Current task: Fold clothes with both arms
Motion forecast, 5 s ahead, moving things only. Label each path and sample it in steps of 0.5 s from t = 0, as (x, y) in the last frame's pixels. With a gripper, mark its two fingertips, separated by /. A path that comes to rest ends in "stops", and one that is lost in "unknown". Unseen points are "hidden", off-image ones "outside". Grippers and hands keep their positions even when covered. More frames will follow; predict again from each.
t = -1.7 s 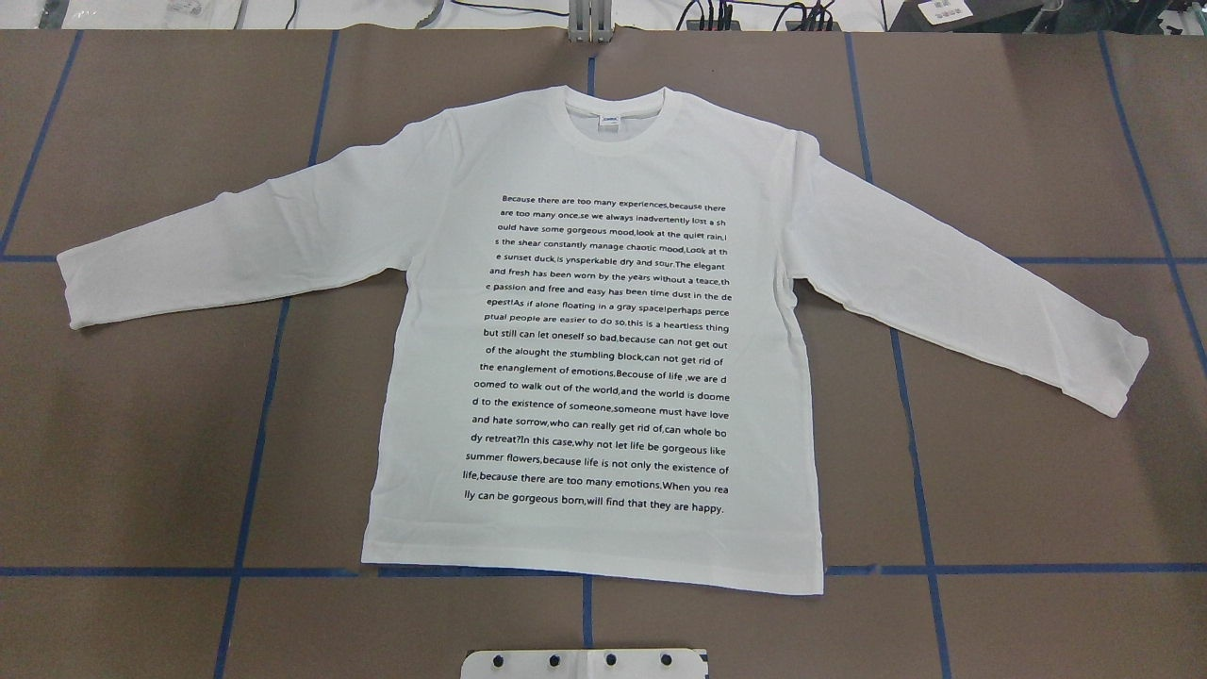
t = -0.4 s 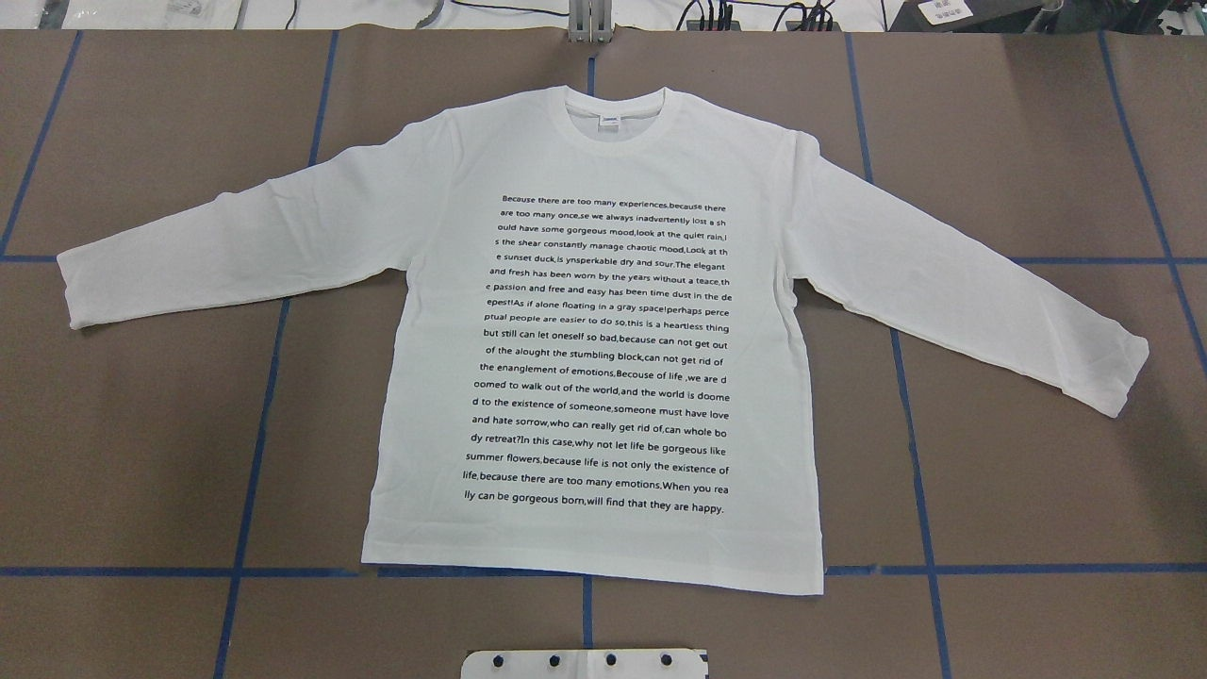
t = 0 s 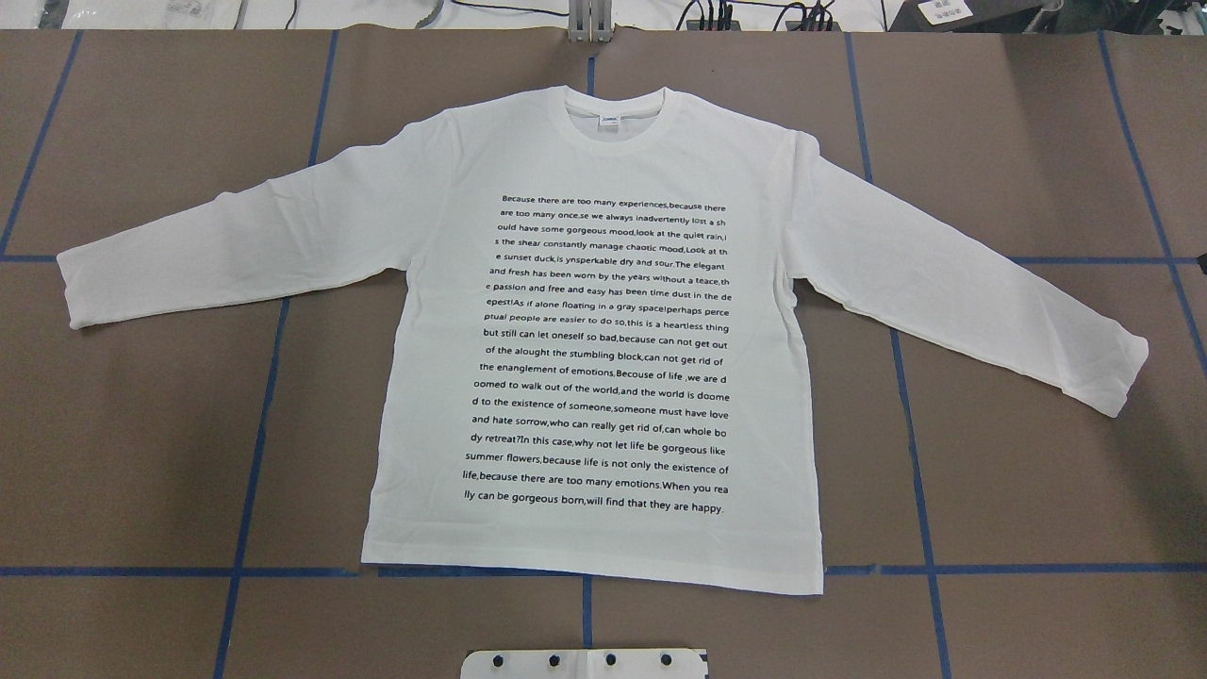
white long-sleeve printed shirt: (600, 328) (600, 328) (600, 328) (600, 328) (600, 328) (597, 327) (595, 327) (588, 325) (572, 323) (560, 326) (555, 328)
robot's right gripper: outside (1155, 322)/outside (1119, 340)/(1177, 324) (1111, 352)/(1167, 336) (1114, 357)/(1166, 343) (1114, 348)/(1141, 341) (1101, 325)/(1102, 325) (1010, 266)/(1011, 266) (828, 161)/(829, 162) (618, 122)/(620, 123) (527, 172)/(528, 172)

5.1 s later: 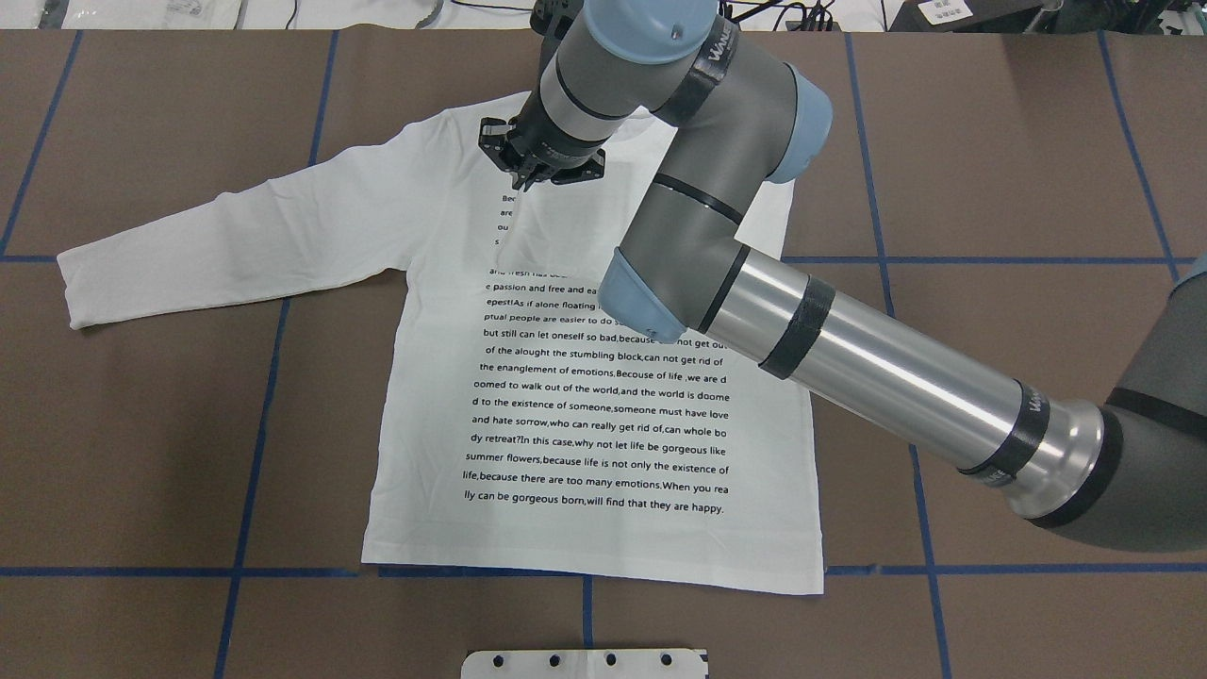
robot's left gripper: outside outside outside outside outside outside outside outside outside/(59, 236) (34, 277)/(98, 274) (37, 287)/(101, 284)
robot's right gripper: (519, 182)/(520, 183) (485, 215)/(487, 215) (465, 255)/(466, 255) (468, 266)/(469, 266) (472, 237)/(473, 237) (433, 249)/(436, 249) (398, 268)/(449, 272) (429, 227)/(503, 236) (593, 153)/(668, 158) (799, 137)/(875, 130) (888, 137)/(968, 123)

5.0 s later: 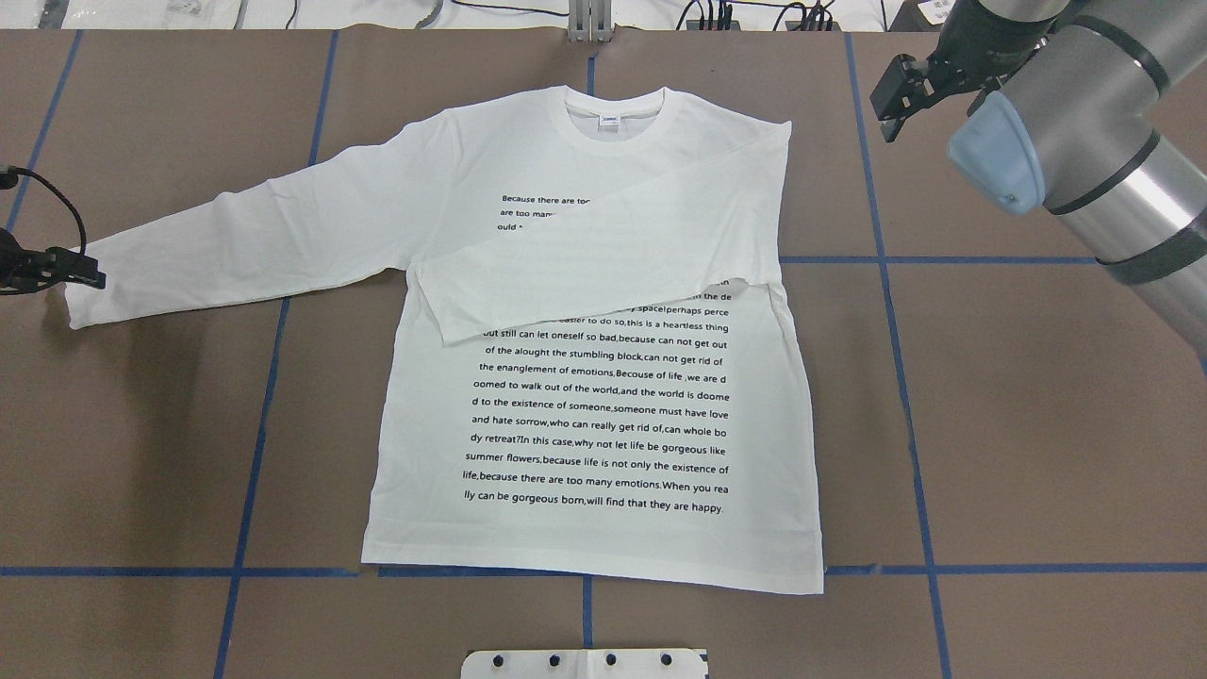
white long-sleeve printed shirt: (554, 328) (554, 328) (554, 328) (554, 328) (554, 328) (558, 328) (563, 329) (572, 332) (589, 339) (600, 345) (600, 346)
robot's left gripper: (37, 286)/(101, 284) (38, 291)/(96, 289) (53, 288)/(88, 287) (69, 285)/(80, 285) (81, 281)/(82, 280) (102, 268)/(102, 268) (190, 286)/(191, 286) (316, 246)/(317, 246) (480, 193)/(480, 192) (666, 162)/(667, 162) (729, 242)/(730, 241)
robot's right gripper: (888, 137)/(968, 123) (891, 138)/(971, 124) (889, 136)/(968, 122) (894, 136)/(974, 122) (905, 133)/(985, 120) (923, 135)/(1003, 123) (942, 144)/(1020, 132) (999, 147)/(1077, 134) (1056, 157)/(1135, 145) (1081, 165)/(1160, 156) (1086, 171)/(1164, 163)

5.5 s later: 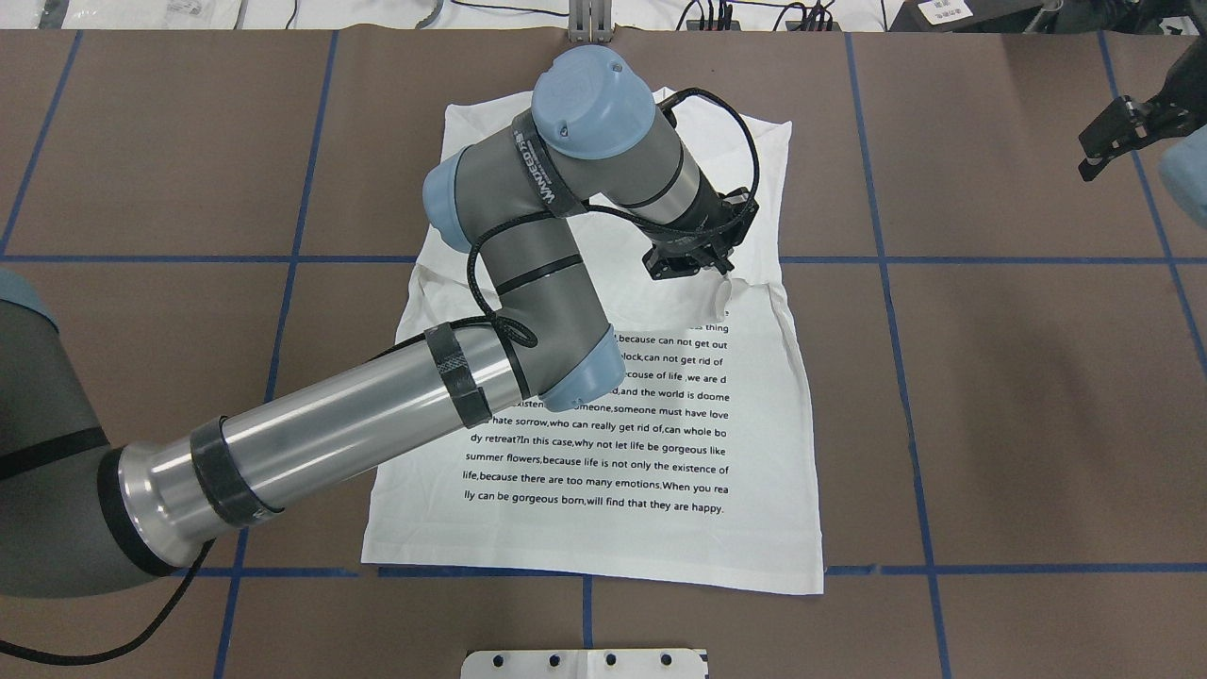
robot's left gripper: (724, 266)/(725, 266) (734, 298)/(737, 296) (717, 313)/(751, 291) (641, 310)/(707, 270) (474, 318)/(545, 293) (350, 343)/(423, 331) (314, 355)/(388, 346) stops
robot's right gripper: (1086, 175)/(1165, 168) (1081, 172)/(1159, 164) (1075, 170)/(1151, 163) (1042, 174)/(1115, 172) (959, 287)/(1031, 295) (878, 421)/(949, 434) (805, 544)/(879, 556) (763, 570)/(836, 580) (767, 573)/(837, 582) (778, 574)/(827, 580) (795, 583)/(815, 585)

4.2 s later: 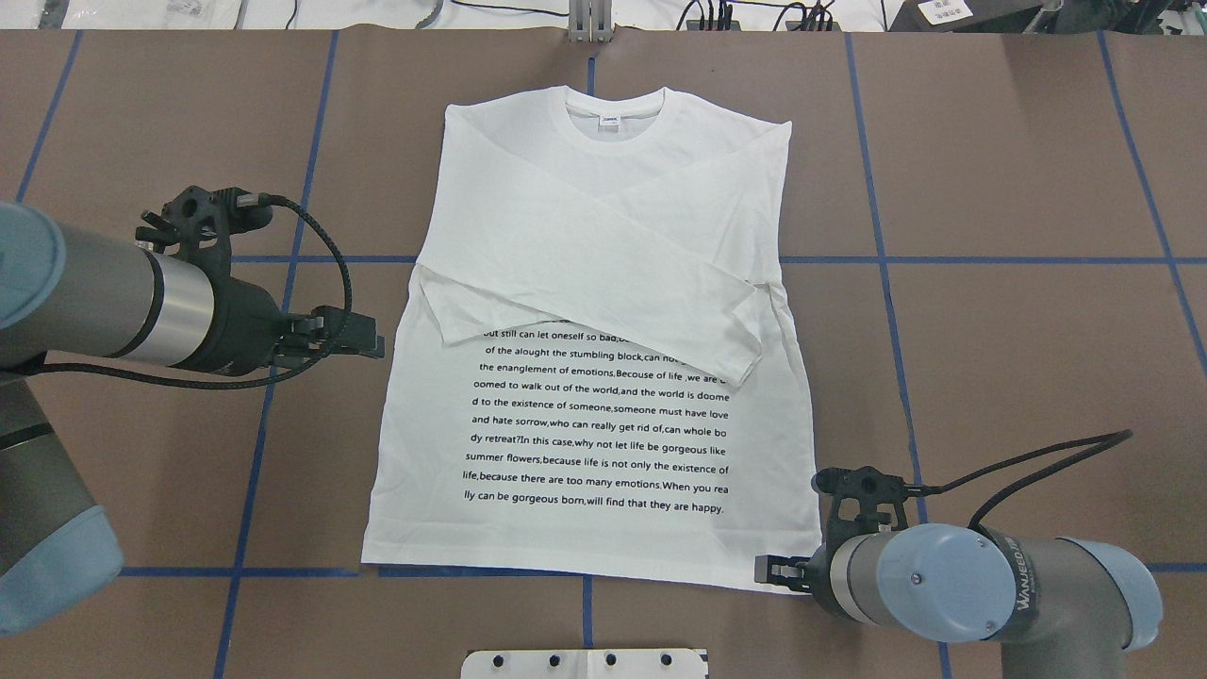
robot's left gripper: (306, 358)/(380, 348) (305, 358)/(379, 348) (306, 358)/(380, 348) (309, 363)/(383, 352) (359, 463)/(432, 443) (363, 519)/(436, 497) (351, 530)/(423, 510) (345, 540)/(414, 521) (349, 552)/(412, 535) (360, 563)/(410, 549) (370, 564)/(410, 554)
robot's right gripper: (770, 572)/(838, 581) (789, 577)/(817, 580) (796, 585)/(811, 587) (797, 582)/(799, 582) (793, 560)/(795, 560) (790, 544)/(793, 544) (791, 538)/(793, 539) (790, 536)/(792, 537) (792, 534)/(795, 535) (795, 533)/(797, 533) (799, 528)/(802, 528)

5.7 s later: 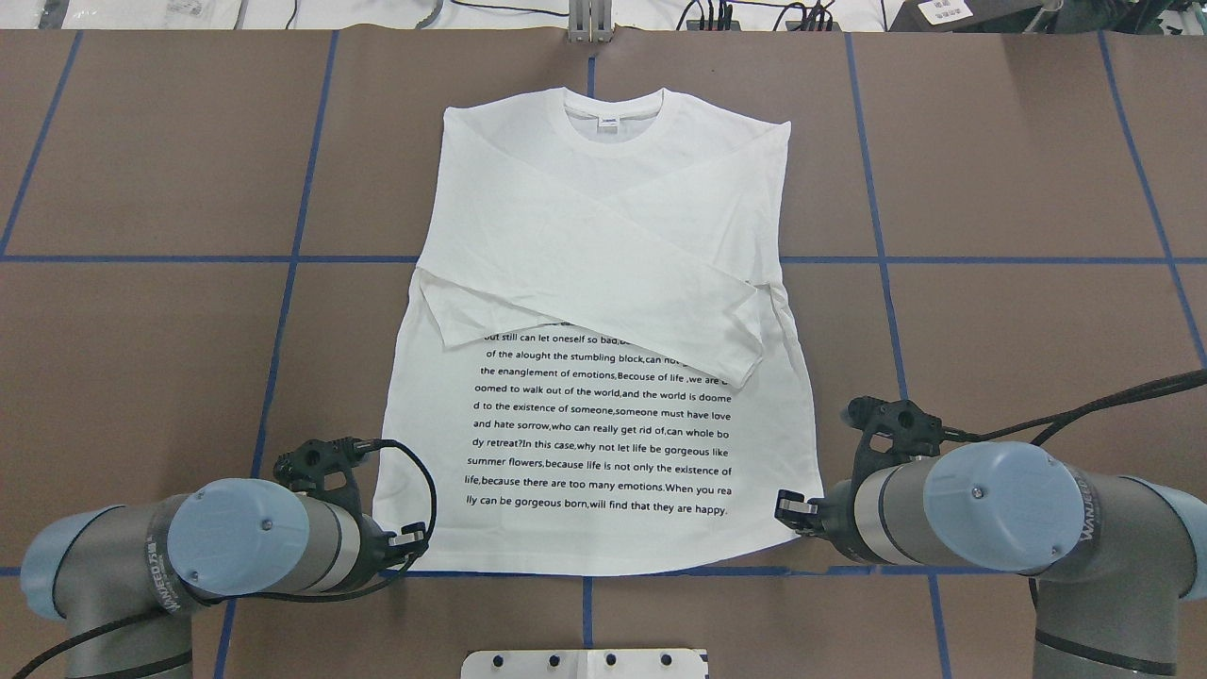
white long-sleeve printed shirt: (602, 345) (602, 345) (602, 345) (595, 386) (588, 416) (581, 435) (576, 416) (570, 382) (564, 347) (561, 334) (561, 331)
robot's left gripper: (381, 561)/(408, 553) (389, 555)/(403, 551) (398, 550)/(401, 550) (402, 586)/(405, 585) outside outside (338, 532)/(341, 530) (340, 347)/(343, 346) (344, 253)/(346, 252) (353, 241)/(356, 241) (357, 240)/(359, 239)
robot's right gripper: (801, 525)/(803, 525) (800, 524)/(802, 525) (802, 523)/(804, 524) (802, 569)/(805, 569) outside (856, 655)/(859, 655) (808, 453)/(811, 454) (780, 267)/(782, 268) (746, 202)/(748, 203) (733, 185)/(735, 187) (737, 186)/(739, 187)

